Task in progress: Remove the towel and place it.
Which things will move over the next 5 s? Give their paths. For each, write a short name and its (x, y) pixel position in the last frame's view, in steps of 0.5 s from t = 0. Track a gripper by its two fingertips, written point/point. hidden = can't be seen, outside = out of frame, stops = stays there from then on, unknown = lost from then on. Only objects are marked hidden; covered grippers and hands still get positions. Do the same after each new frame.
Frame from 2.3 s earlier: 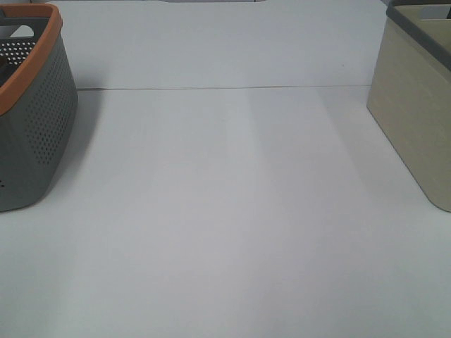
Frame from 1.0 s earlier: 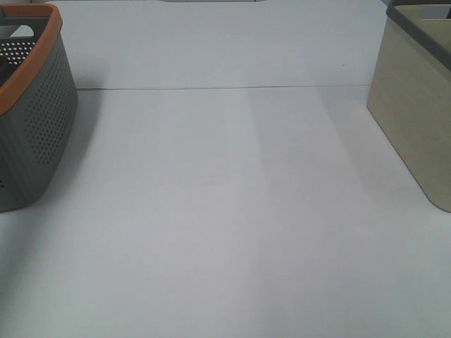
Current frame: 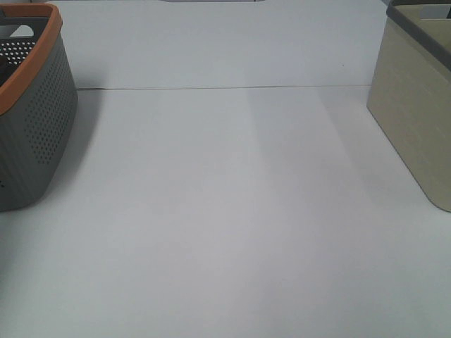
dark navy towel: (6, 73) (6, 73) (6, 73) (6, 73) (6, 73) (6, 73) (6, 73) (5, 72) (5, 68) (5, 57) (20, 41)

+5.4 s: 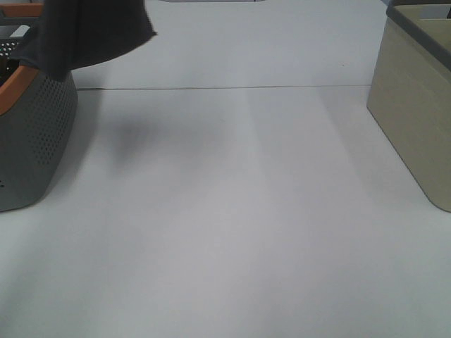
dark navy towel: (86, 30) (185, 46) (189, 66) (199, 72) (210, 73) (229, 76) (237, 79) stops
right gripper: outside outside outside (412, 135)/(414, 129) (367, 84)/(370, 78) (313, 60)/(344, 52) (279, 65)/(307, 55) (258, 85)/(284, 74) (245, 112)/(269, 101) (238, 134)/(259, 124) (237, 134)/(251, 127)

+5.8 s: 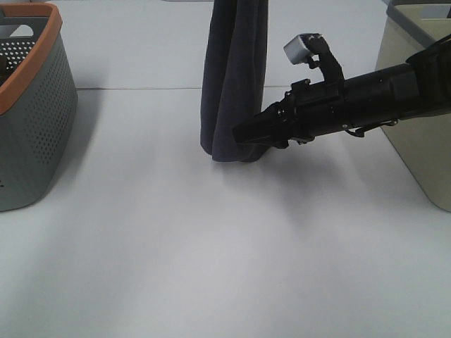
dark navy towel: (235, 80) (235, 80) (236, 80) (239, 75) (241, 64) (243, 52) (242, 62) (227, 107) (233, 132) (233, 146) (237, 164)
left gripper: outside outside outside outside outside outside outside (177, 76)/(180, 73) (158, 139)/(161, 136) (136, 171)/(140, 168) (136, 175)/(140, 163)
right gripper: (234, 135)/(237, 132) (257, 124)/(260, 121) (280, 113)/(283, 111) (310, 71)/(312, 69) (319, 22)/(322, 20) (311, 11)/(315, 11) (303, 43)/(307, 45) (290, 117)/(294, 119) (302, 147)/(308, 150) (319, 185)/(324, 188) (306, 195)/(336, 188)

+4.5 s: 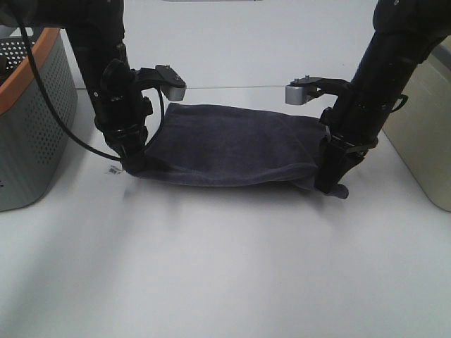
dark navy towel: (233, 147) (237, 165) (238, 170) stops
left gripper: (135, 173)/(138, 170) (136, 176)/(140, 162) (147, 168)/(152, 148) (172, 93)/(175, 79) outside outside outside outside outside outside outside
right gripper: (320, 188)/(326, 191) (305, 195)/(337, 188) (296, 166)/(339, 162) (293, 91)/(345, 93) outside outside outside outside outside outside outside

